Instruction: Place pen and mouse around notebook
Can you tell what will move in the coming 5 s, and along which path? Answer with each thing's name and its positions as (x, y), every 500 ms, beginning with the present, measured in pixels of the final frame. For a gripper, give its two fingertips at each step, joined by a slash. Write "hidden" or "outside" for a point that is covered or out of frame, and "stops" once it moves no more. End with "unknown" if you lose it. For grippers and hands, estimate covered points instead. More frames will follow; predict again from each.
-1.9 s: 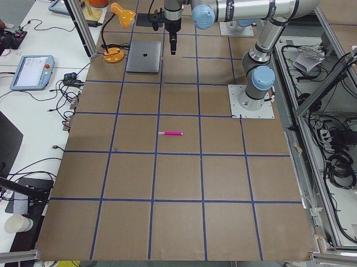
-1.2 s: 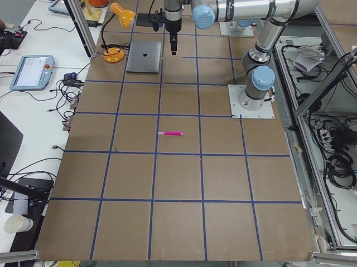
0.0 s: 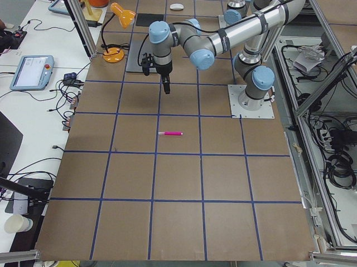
pink pen: (171, 133) (171, 133) (171, 133) (171, 133) (171, 133) (171, 133) (171, 133) (171, 133) (171, 133) (169, 129) (162, 120)
white computer mouse: (177, 7) (177, 7) (177, 7) (177, 7) (177, 6) (177, 6) hidden hidden (152, 11) (151, 16) (151, 17)
right gripper: (167, 93)/(167, 91) (164, 119)/(164, 115) (163, 128)/(163, 124) (162, 136)/(162, 132) (164, 137)/(164, 132) (165, 138)/(165, 133) (165, 138)/(165, 133) (166, 137)/(166, 133) (166, 135)/(166, 133) (165, 132)/(165, 129) (159, 122)/(159, 120)
left gripper: outside (176, 7)/(176, 3) (176, 8)/(176, 4) (177, 10)/(177, 5) (177, 9)/(177, 5) (177, 9)/(177, 4) outside outside (152, 14)/(152, 10) (149, 17)/(149, 12) (147, 14)/(147, 9)

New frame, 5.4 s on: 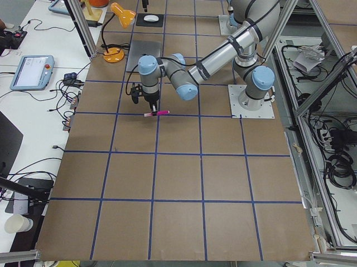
pink pen: (157, 113) (155, 90) (156, 75) (159, 65) (162, 54) (166, 55) (170, 56) (171, 56) stops
right gripper: (155, 115)/(154, 113) (153, 92)/(152, 90) (155, 77)/(154, 76) (159, 66)/(157, 65) (163, 55)/(161, 55) (167, 56)/(165, 56) (171, 57)/(169, 57) (173, 57)/(170, 57) (175, 57)/(171, 56) (176, 57)/(171, 56) (171, 58)/(168, 57)

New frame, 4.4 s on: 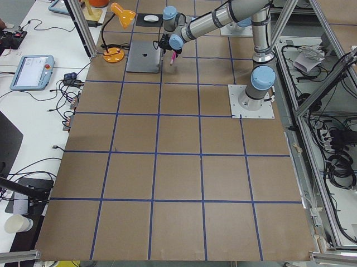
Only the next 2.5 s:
right gripper: (177, 57)/(172, 56) (172, 58)/(168, 57) (167, 58)/(164, 57) (162, 59)/(161, 57) (165, 56)/(164, 55) (167, 54)/(166, 52)

